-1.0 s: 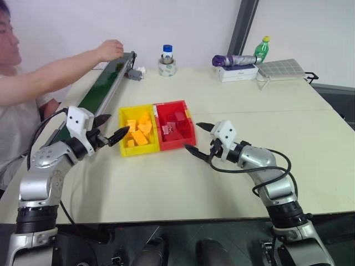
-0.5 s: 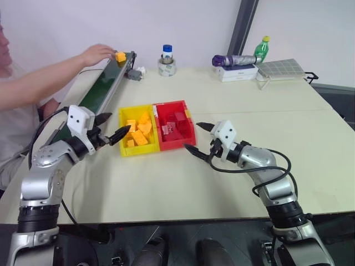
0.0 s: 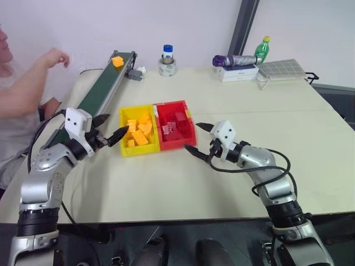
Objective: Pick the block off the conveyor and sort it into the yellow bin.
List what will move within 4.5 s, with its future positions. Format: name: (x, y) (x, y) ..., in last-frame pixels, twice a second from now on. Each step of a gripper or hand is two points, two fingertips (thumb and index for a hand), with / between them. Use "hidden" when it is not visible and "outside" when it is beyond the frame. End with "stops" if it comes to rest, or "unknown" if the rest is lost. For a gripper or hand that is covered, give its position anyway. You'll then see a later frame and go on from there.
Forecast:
yellow toy block: (118, 62) (113, 67) (111, 73) (106, 80) (101, 87) (97, 95) (90, 104) (83, 114) (86, 118) (115, 109)
left gripper: (110, 115)/(129, 126) (98, 114)/(119, 124) (45, 124)/(75, 125) (36, 129)/(68, 128) (41, 132)/(70, 130) (48, 129)/(77, 128) (57, 112)/(84, 114) (68, 114)/(94, 117) (77, 116)/(95, 117) (106, 109)/(125, 109)
human hand: (63, 61)/(67, 66) (33, 111)/(37, 115) outside outside outside outside outside outside outside outside

